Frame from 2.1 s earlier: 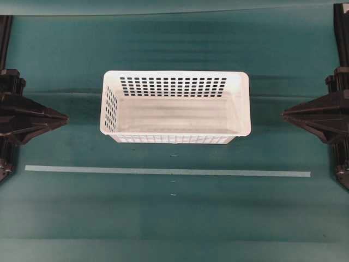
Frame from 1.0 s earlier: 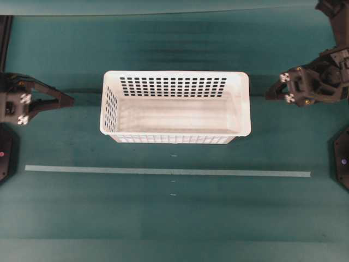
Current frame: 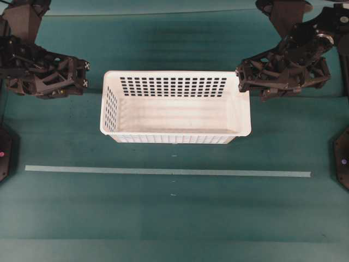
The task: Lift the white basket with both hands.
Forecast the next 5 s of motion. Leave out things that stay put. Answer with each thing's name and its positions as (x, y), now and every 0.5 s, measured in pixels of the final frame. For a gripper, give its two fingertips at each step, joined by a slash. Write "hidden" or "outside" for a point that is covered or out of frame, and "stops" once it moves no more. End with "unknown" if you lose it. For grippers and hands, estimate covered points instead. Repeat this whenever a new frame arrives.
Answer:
robot's left gripper: (87, 87)/(87, 87) (93, 96)/(98, 95) (80, 98)/(111, 95) (91, 100)/(123, 98) (105, 109)/(135, 107) (109, 111)/(139, 109) (111, 111)/(138, 110) (122, 111)/(124, 111) (122, 111)/(124, 111) (122, 109)/(124, 109) (121, 108)/(123, 108)
robot's right gripper: (259, 94)/(260, 94) (253, 95)/(256, 95) (236, 96)/(264, 94) (224, 96)/(260, 94) (217, 106)/(251, 104) (214, 106)/(247, 107) (216, 108)/(247, 111) (228, 111)/(233, 111) (227, 111)/(233, 111) (229, 111)/(235, 111) (230, 109)/(235, 109)

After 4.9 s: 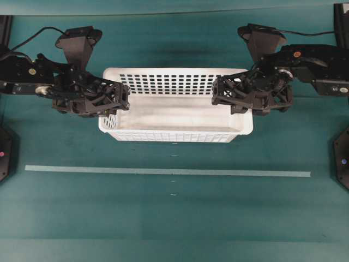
white perforated plastic basket: (176, 105) (175, 104) (176, 113) (175, 131) (175, 140) (175, 148) (175, 156) (174, 158) (173, 160) stops
robot's left gripper: (122, 108)/(123, 108) (120, 106)/(122, 106) (121, 119)/(123, 119) (120, 137)/(121, 137) (117, 150)/(118, 150) (117, 156)/(118, 156) (117, 163)/(118, 163) (115, 165)/(116, 165) (115, 166)/(117, 166) (99, 164)/(125, 169) (100, 161)/(127, 166)
robot's right gripper: (230, 109)/(235, 110) (230, 108)/(235, 109) (229, 119)/(235, 119) (231, 140)/(236, 140) (230, 155)/(236, 155) (231, 162)/(237, 162) (233, 166)/(239, 166) (232, 168)/(237, 168) (231, 168)/(236, 168) (222, 168)/(245, 167) (215, 162)/(249, 161)

